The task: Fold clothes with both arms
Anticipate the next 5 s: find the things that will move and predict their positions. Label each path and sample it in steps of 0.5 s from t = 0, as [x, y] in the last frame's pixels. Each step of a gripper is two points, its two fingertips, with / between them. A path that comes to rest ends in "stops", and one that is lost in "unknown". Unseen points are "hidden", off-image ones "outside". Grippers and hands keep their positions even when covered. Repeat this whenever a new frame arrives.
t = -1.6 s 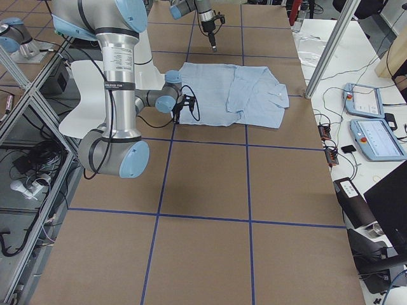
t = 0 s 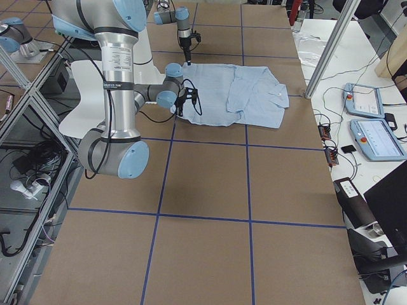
light blue shirt: [230, 95] [230, 95] [230, 95] [231, 95] [232, 95] [234, 95] [236, 94] [238, 94] [240, 93] [243, 93] [245, 93]
robot's left gripper: [187, 61]/[189, 65] [187, 62]/[189, 67] [188, 63]/[189, 67] [187, 64]/[188, 67] [188, 65]/[188, 65] [191, 63]/[191, 63] [196, 60]/[196, 60] [197, 58]/[197, 59] [201, 56]/[201, 56] [208, 50]/[208, 50] [219, 45]/[219, 45]
robot's right gripper: [181, 116]/[181, 116] [181, 116]/[181, 116] [182, 116]/[182, 116] [182, 116]/[182, 116] [183, 116]/[183, 116] [186, 116]/[186, 116] [189, 115]/[189, 115] [193, 112]/[193, 113] [199, 109]/[199, 109] [206, 105]/[206, 105] [220, 99]/[220, 100]

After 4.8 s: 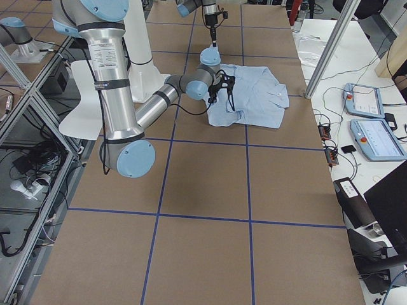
light blue shirt: [244, 93] [248, 93] [251, 93] [253, 93] [255, 94] [256, 95] stops
robot's left gripper: [215, 47]/[215, 47] [227, 43]/[227, 43] [241, 44]/[241, 44] [255, 48]/[255, 48] [263, 53]/[263, 53] [265, 55]/[265, 55] [266, 56]/[266, 56] [266, 56]/[266, 56] [265, 54]/[267, 56] [264, 50]/[267, 53] [262, 49]/[266, 51]
robot's right gripper: [215, 101]/[215, 101] [230, 97]/[230, 97] [246, 99]/[246, 99] [260, 103]/[260, 103] [271, 106]/[271, 106] [277, 111]/[277, 111] [279, 108]/[279, 108] [279, 109]/[279, 109] [279, 107]/[277, 114] [268, 105]/[264, 118] [250, 113]/[246, 126]

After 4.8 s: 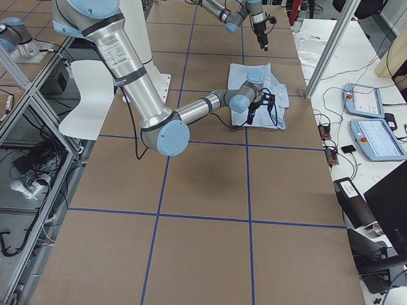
light blue shirt: [257, 97] [257, 97] [256, 97] [254, 98] [251, 99] [238, 102] [215, 109] [201, 113] [197, 113] [193, 114] [190, 114]
robot's left gripper: [262, 49]/[266, 51] [262, 49]/[265, 51] [262, 48]/[265, 51] [262, 48]/[265, 50] [262, 48]/[265, 50] [260, 47]/[264, 49] [259, 47]/[262, 49] [257, 46]/[260, 48] [255, 47]/[258, 48] [236, 57]/[239, 58] [215, 73]/[219, 75]
robot's right gripper: [253, 111]/[250, 124] [243, 116]/[240, 128] [239, 118]/[237, 128] [236, 121]/[236, 123] [228, 117]/[228, 118] [208, 114]/[208, 114] [176, 112]/[176, 113] [145, 104]/[145, 104] [149, 95]/[148, 104] [177, 85]/[175, 100] [194, 81]/[192, 96]

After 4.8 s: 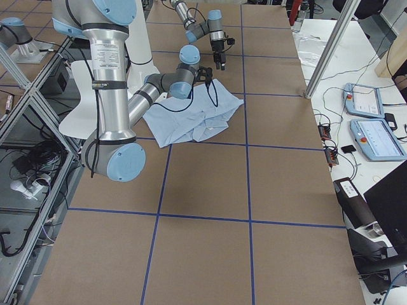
light blue shirt: [190, 114] [190, 114] [190, 114] [190, 114] [192, 113] [197, 110] [210, 104] [225, 97] [232, 95] stops
robot's left gripper: [219, 69]/[223, 70] [213, 77]/[217, 79] [211, 79]/[215, 81] [212, 80]/[215, 83] [213, 82]/[214, 84] [220, 78]/[220, 79] [242, 72]/[242, 72] [259, 76]/[259, 76] [269, 75]/[269, 75] [271, 73]/[271, 74] [264, 64]/[268, 67]
robot's right gripper: [191, 81]/[189, 96] [196, 81]/[194, 96] [197, 82]/[194, 97] [197, 83]/[195, 98] [198, 83]/[196, 98] [200, 83]/[198, 99] [204, 83]/[202, 99] [208, 85]/[206, 100] [210, 87]/[208, 103] stops

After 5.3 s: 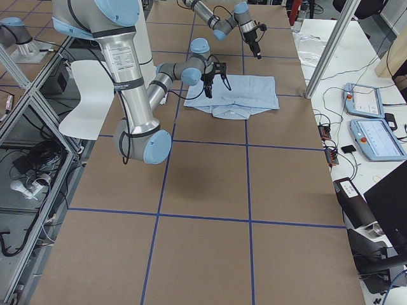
robot's left gripper: [256, 58]/[260, 60] [247, 49]/[250, 51] stops
robot's right gripper: [211, 85]/[210, 98] [205, 94]/[207, 104] [200, 99]/[203, 109] [199, 102]/[203, 111] [204, 106]/[208, 115] [206, 116]/[210, 124] [214, 106]/[218, 115] [221, 97]/[226, 105] [220, 100]/[225, 107] [218, 103]/[224, 110] [218, 105]/[223, 112]

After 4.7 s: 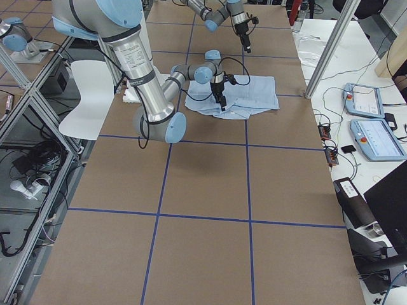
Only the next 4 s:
robot's right gripper: [218, 104]/[223, 111] [218, 105]/[224, 112] [223, 114]/[229, 121] [230, 121]/[237, 129] [238, 104]/[245, 112] [244, 97]/[252, 105] [242, 98]/[249, 105] [240, 101]/[247, 108] [240, 106]/[247, 113]

